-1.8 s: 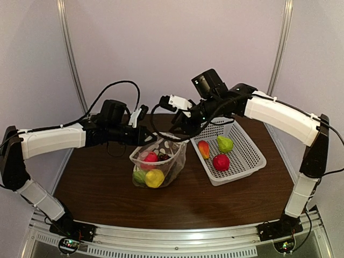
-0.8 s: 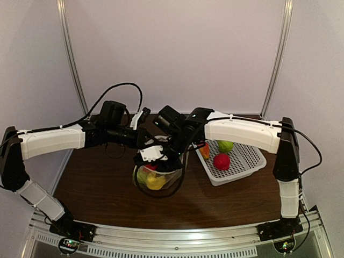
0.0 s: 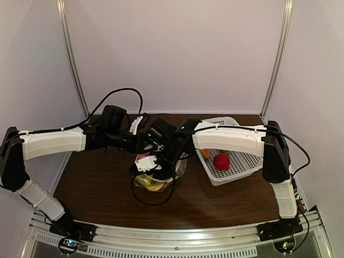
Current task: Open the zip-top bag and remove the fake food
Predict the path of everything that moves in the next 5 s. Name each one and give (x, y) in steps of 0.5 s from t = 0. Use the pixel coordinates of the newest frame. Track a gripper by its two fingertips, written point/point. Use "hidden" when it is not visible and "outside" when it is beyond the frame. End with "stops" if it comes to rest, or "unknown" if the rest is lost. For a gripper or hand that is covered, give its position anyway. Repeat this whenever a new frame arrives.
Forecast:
clear zip-top bag: (160, 166) (159, 166) (160, 165) (161, 164) (161, 163) (160, 164) (160, 163) (160, 162) (159, 160) (156, 160) (153, 161)
yellow pear: (155, 182) (161, 171) (167, 154) (200, 126) (212, 133) (214, 141) (215, 144) (215, 146) stops
red apple: (146, 162) (148, 163) (149, 162) (150, 161) (150, 162) (149, 162) (149, 161) (149, 160) (148, 159) (145, 156) (143, 154)
robot's left gripper: (157, 148)/(157, 148) (156, 149)/(157, 149) (157, 148)/(157, 148) (161, 145)/(161, 145) (160, 146)/(160, 146) (158, 147)/(158, 147) (158, 148)/(158, 148) (158, 144)/(158, 144) (155, 137)/(155, 137) (147, 138)/(147, 138) (144, 136)/(144, 136)
robot's right gripper: (152, 184)/(149, 175) (156, 176)/(154, 169) (166, 150)/(165, 143) (201, 116)/(202, 111) (212, 128)/(215, 126) (212, 137)/(216, 135) (210, 131)/(216, 128) (177, 126)/(178, 121) (155, 156)/(155, 152) (151, 164)/(150, 153) (146, 164)/(147, 149)

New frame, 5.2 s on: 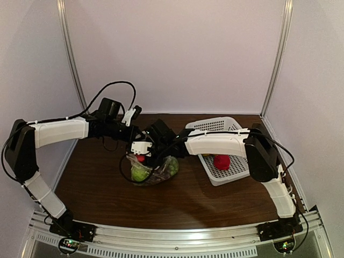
red apple: (142, 154) (142, 154) (147, 154) (149, 153) (148, 143) (169, 120) (208, 119) (232, 143) (231, 151) (234, 152) (235, 152)
dark red round fruit: (221, 162) (221, 162) (221, 162) (221, 162) (221, 162) (221, 162) (221, 162) (221, 162) (221, 162) (223, 169) (224, 171)
robot's left gripper: (145, 138)/(145, 138) (145, 138)/(145, 138) (151, 135)/(151, 135) (151, 131)/(151, 131) (149, 131)/(149, 131) stops
robot's right gripper: (144, 163)/(146, 148) (143, 162)/(145, 148) (150, 165)/(151, 151) (152, 165)/(153, 151) (149, 151)/(152, 135) (160, 124)/(165, 110) (215, 125)/(222, 115) (230, 147)/(236, 137) (229, 154)/(235, 145) (225, 142)/(235, 131) (190, 138)/(194, 124)

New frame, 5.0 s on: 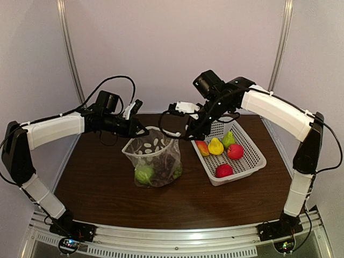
purple grape bunch: (163, 169) (163, 169) (162, 169) (161, 169) (161, 169) (161, 168) (159, 164) (155, 149) (157, 138) (172, 124) (195, 136)
robot's left gripper: (148, 134)/(149, 134) (150, 135)/(150, 135) (152, 135)/(152, 135) (153, 138)/(153, 138) stops
robot's right gripper: (186, 139)/(189, 125) (157, 151)/(157, 140) (159, 156)/(159, 148) (164, 163)/(163, 153) (164, 166)/(164, 155) (163, 158)/(163, 157) (161, 152)/(161, 151) (153, 137)/(153, 136) (155, 118)/(155, 118) (185, 99)/(185, 99) (217, 121)/(217, 121)

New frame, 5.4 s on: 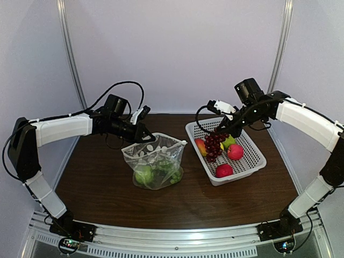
clear zip-top bag: (155, 161) (155, 161) (155, 161) (156, 162) (156, 164) (155, 168) (159, 169) (163, 169) (165, 166) (165, 162) (166, 159)
yellow pear: (216, 147) (215, 145) (212, 140) (212, 140) (212, 140) (212, 140) hidden hidden (212, 140) stops
purple grape bunch: (214, 145) (218, 153) stops
green grape bunch: (168, 172) (168, 172) (168, 172) (168, 172) (168, 172) (168, 173) (168, 174) hidden hidden (163, 164) (163, 154)
round green cabbage: (144, 175) (144, 175) (144, 175) (144, 176) (144, 176) (145, 177) (148, 176) (152, 171) (154, 165) (155, 162) (161, 167)
robot's left gripper: (155, 140)/(155, 140) (155, 140)/(155, 140) (155, 140)/(155, 140) (156, 141)/(156, 141) (157, 142)/(157, 142) (155, 152)/(155, 152) (164, 146)/(164, 146) (165, 147)/(165, 147) (166, 151)/(166, 151) (165, 145)/(165, 145) (163, 135)/(163, 135)
robot's right gripper: (218, 130)/(218, 130) (224, 138)/(225, 136) (212, 134)/(216, 127) (168, 134)/(169, 128) (161, 151)/(161, 148) (165, 160)/(164, 157) (162, 180)/(161, 175) (173, 182)/(170, 172) (173, 172)/(172, 161) (172, 163)/(172, 162) (161, 142)/(161, 142)

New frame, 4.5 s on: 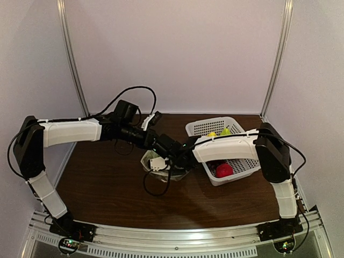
clear zip-top bag: (164, 162) (166, 160) (166, 159) (167, 159) (167, 158) (167, 155) (167, 156) (167, 156) (166, 156) (166, 160) (166, 164)
green grape bunch: (163, 165) (163, 154) (151, 150) (154, 136) (173, 118) (223, 146) (233, 148) (239, 159) (241, 164) stops
round green cabbage: (154, 162) (161, 166) (163, 169) (164, 174) stops
robot's left gripper: (166, 146)/(166, 146) (163, 135)/(163, 135) (161, 135)/(161, 135) (161, 136)/(161, 136) (160, 137)/(160, 137) (161, 133)/(161, 133) (161, 134)/(161, 134) (161, 135)/(161, 135) (161, 135)/(161, 135) (163, 137)/(163, 137) (163, 142)/(163, 142)
robot's right gripper: (173, 163)/(173, 163) (161, 141)/(161, 141) (152, 144)/(152, 144) (156, 125)/(156, 125) (174, 104)/(174, 104) (224, 134)/(224, 134) (235, 140)/(236, 140) (236, 150)/(240, 143) (194, 130)/(196, 122) (167, 149)/(167, 145) (166, 164)/(165, 159)

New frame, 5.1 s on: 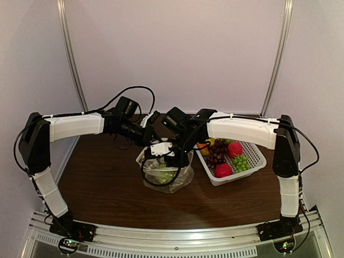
clear zip-top bag: (167, 165) (165, 168) (159, 169) (156, 170) (156, 169) (162, 164) (162, 163) (160, 162) stops
round green cabbage: (164, 174) (161, 170) (153, 171) (151, 169) (152, 168) (157, 157) (152, 153) (159, 135) (207, 125) (230, 143) (232, 161)
robot's left gripper: (163, 145)/(163, 145) (163, 148)/(163, 147) (162, 148)/(162, 148) (162, 148)/(162, 148) (160, 147)/(160, 147) (158, 145)/(158, 145) (157, 143)/(158, 143) (154, 143)/(154, 143) stops
robot's right gripper: (167, 171)/(166, 162) (167, 180)/(164, 164) (160, 181)/(158, 163) (154, 182)/(154, 163) (151, 178)/(152, 164) (160, 165)/(163, 150) (156, 162)/(157, 147) (162, 143)/(162, 128) (215, 130)/(220, 119) (231, 149)/(237, 140) (231, 155)/(240, 143)

